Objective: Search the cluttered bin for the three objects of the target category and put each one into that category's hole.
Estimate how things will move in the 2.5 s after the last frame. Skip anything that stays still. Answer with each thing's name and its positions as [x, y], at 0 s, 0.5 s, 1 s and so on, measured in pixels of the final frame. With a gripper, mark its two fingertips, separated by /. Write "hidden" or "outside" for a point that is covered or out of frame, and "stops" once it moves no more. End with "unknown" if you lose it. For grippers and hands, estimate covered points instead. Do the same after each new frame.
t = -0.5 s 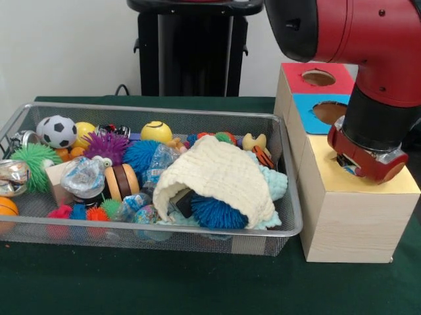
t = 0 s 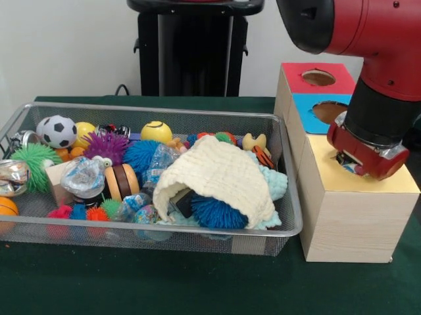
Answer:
gripper: [341, 196]/[341, 196] [361, 176]/[361, 176] [381, 162]/[381, 162] [400, 142]/[400, 142] [403, 136]/[403, 136] [337, 147]/[337, 147]

